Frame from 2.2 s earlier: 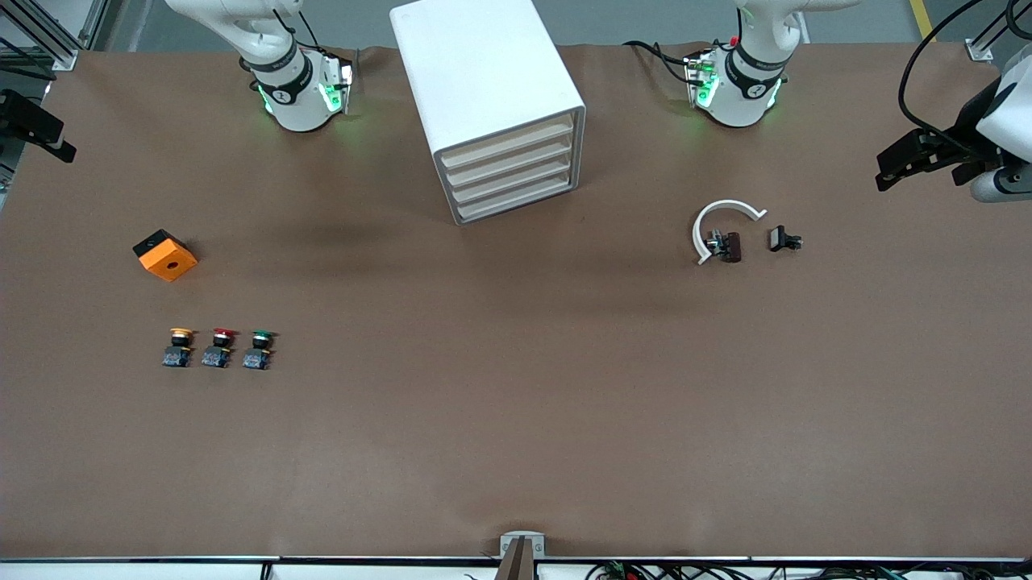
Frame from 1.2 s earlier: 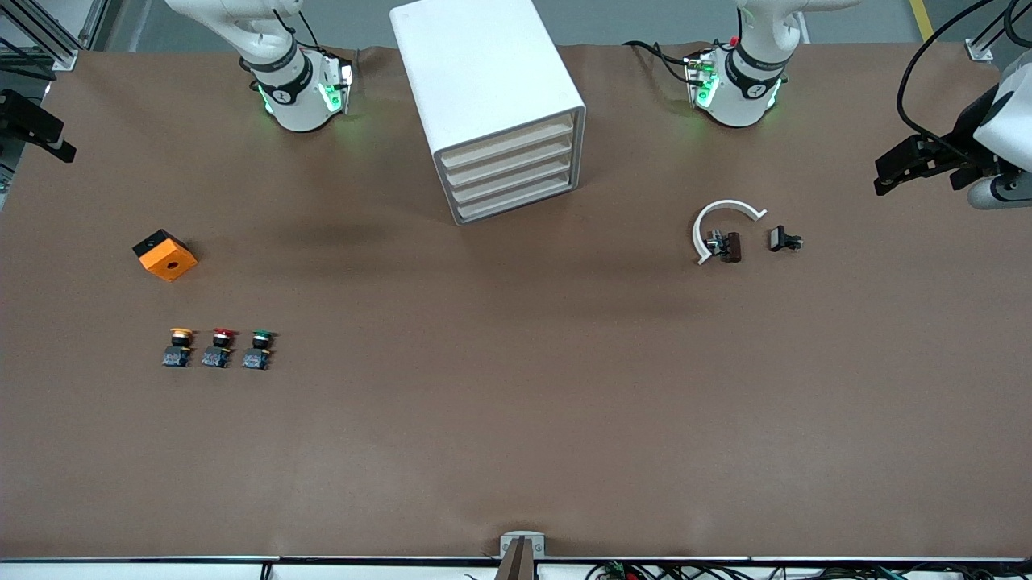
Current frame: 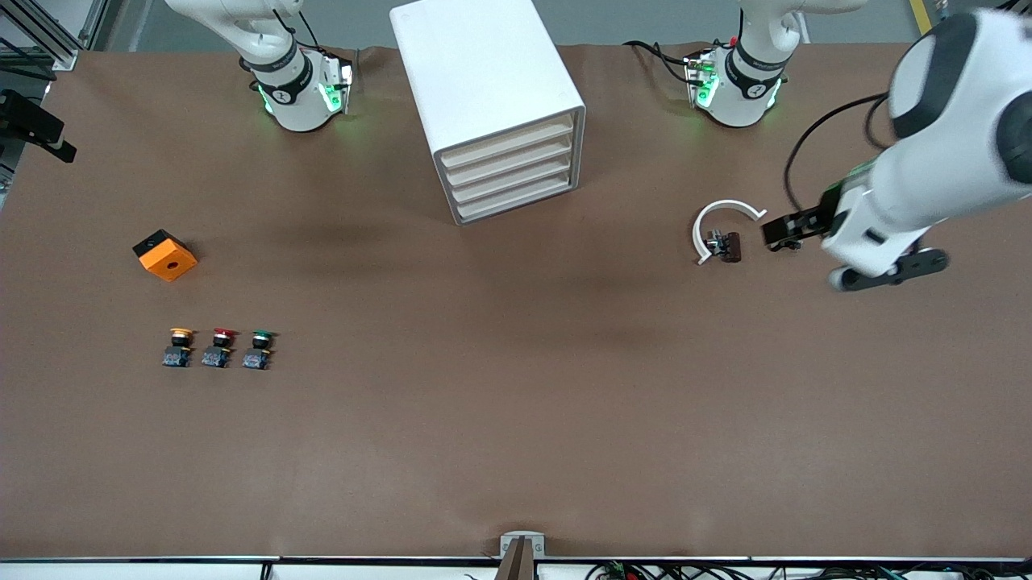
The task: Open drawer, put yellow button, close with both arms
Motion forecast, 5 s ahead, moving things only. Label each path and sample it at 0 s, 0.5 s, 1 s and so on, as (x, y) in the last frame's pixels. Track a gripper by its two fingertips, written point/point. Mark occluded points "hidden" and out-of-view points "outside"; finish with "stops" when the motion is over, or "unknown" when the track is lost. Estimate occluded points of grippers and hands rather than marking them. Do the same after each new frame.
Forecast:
robot's left gripper: (772, 234)/(830, 220) (666, 270)/(707, 237) (616, 280)/(634, 234) (595, 249)/(598, 204) (568, 225)/(572, 185) (557, 199)/(556, 163) (544, 181)/(541, 150) (527, 164)/(525, 138) (517, 154)/(516, 134) (514, 144)/(513, 134) (515, 145)/(515, 141)
robot's right gripper: (2, 154)/(71, 156) (3, 154)/(71, 156) (1, 153)/(70, 156) (1, 154)/(69, 157) (26, 188)/(90, 190) (51, 226)/(111, 229) (38, 261)/(97, 267) (76, 303)/(127, 308) (111, 334)/(156, 341) (131, 350)/(174, 355) (149, 353)/(190, 357)

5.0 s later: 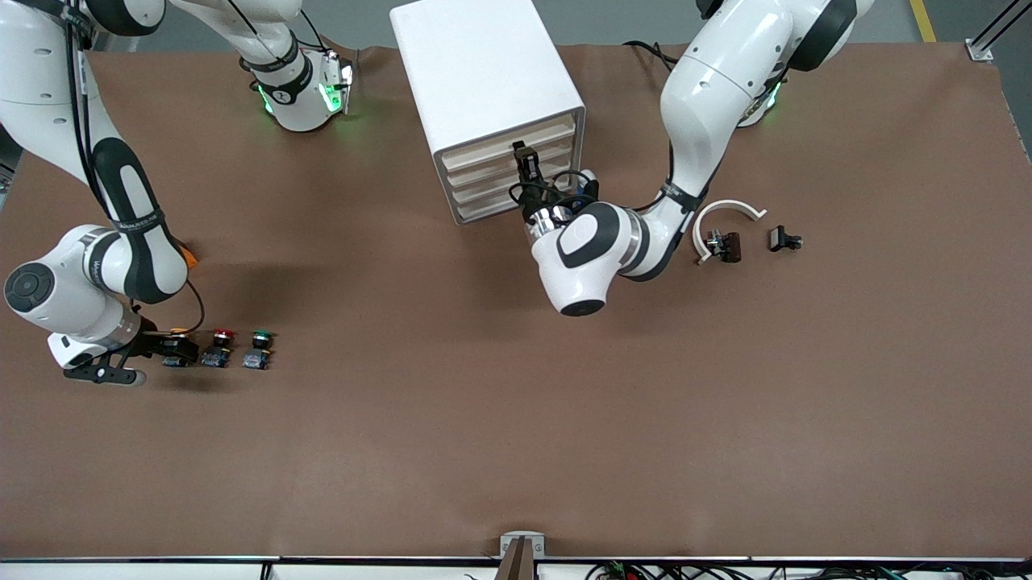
yellow push button: (177, 348) (178, 347) (183, 337) (189, 327) (204, 310) (323, 238) (453, 179) (504, 181) (523, 176) stops
white cabinet drawer: (493, 90) (508, 138) (512, 150) (516, 162) (519, 172) stops
robot's left gripper: (515, 145)/(515, 141) (535, 186)/(534, 181) (541, 219)/(540, 214) (551, 253)/(548, 229) (591, 302)/(590, 259) (659, 334)/(664, 282) (722, 330)/(739, 277) (754, 314)/(792, 274) (755, 296)/(808, 271) (742, 294)/(797, 273) (707, 294)/(762, 277)
robot's right gripper: (149, 353)/(190, 357) (149, 357)/(188, 359) (166, 357)/(189, 359) (170, 354)/(187, 356) (193, 318)/(212, 325) (318, 239)/(335, 253) (437, 182)/(451, 198) (485, 183)/(499, 199) (505, 177)/(519, 192) (504, 167)/(531, 195) (453, 191)/(492, 224)

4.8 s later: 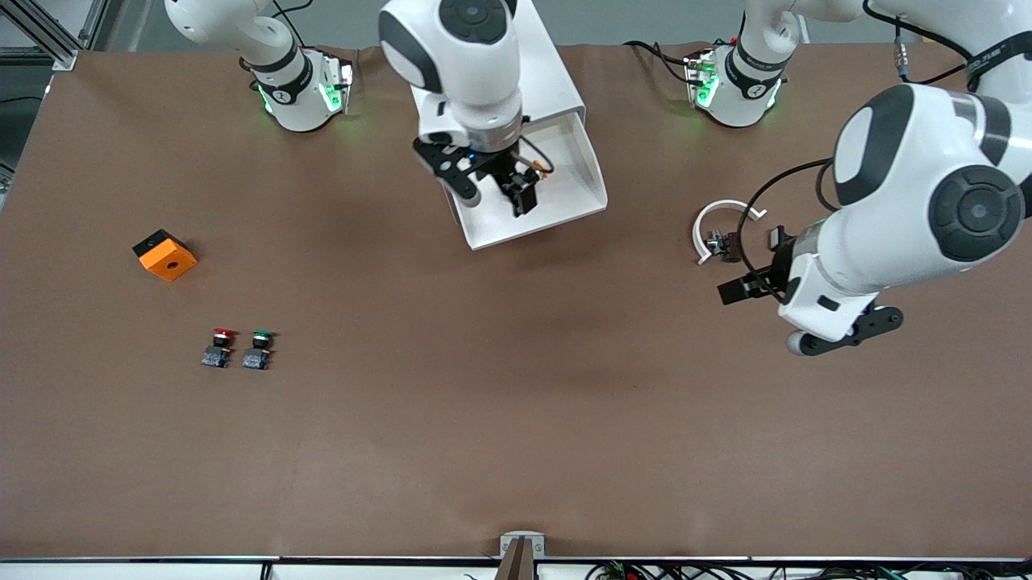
white cabinet drawer: (519, 172) (519, 172) (519, 172) (519, 172) (517, 166) (506, 131) (494, 93) stops
robot's left gripper: (729, 293)/(784, 274) (661, 297)/(715, 285) (604, 283)/(654, 274) (565, 255)/(612, 244) (543, 237)/(588, 227) (517, 206)/(562, 197) (505, 173)/(549, 164) (500, 157)/(544, 148) (499, 159)/(542, 148) (542, 236)/(587, 218) (660, 317)/(706, 292)
robot's right gripper: (484, 177)/(519, 210) (356, 234)/(404, 262) (177, 276)/(235, 286) (73, 267)/(135, 273) (68, 266)/(132, 270) (32, 214)/(100, 220) (28, 174)/(95, 179) (24, 167)/(90, 172) (32, 171)/(102, 172) (28, 169)/(99, 169) (19, 169)/(91, 169)

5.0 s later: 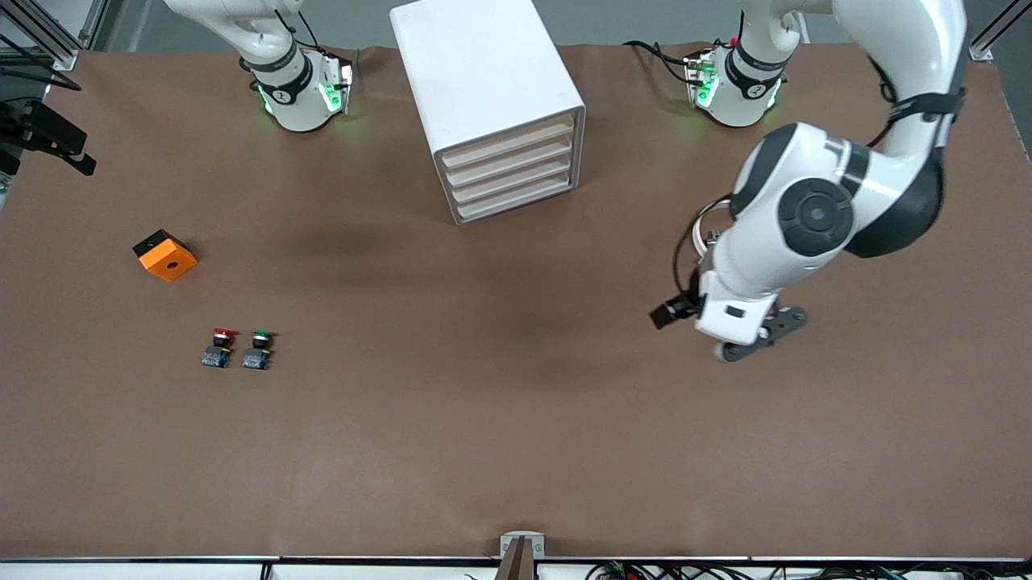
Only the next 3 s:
robot's left gripper: (660, 317)/(706, 292) (770, 318)/(825, 296) (849, 254)/(915, 240) (859, 182)/(926, 175) (848, 161)/(915, 155) (856, 166)/(924, 160) (870, 180)/(939, 173)

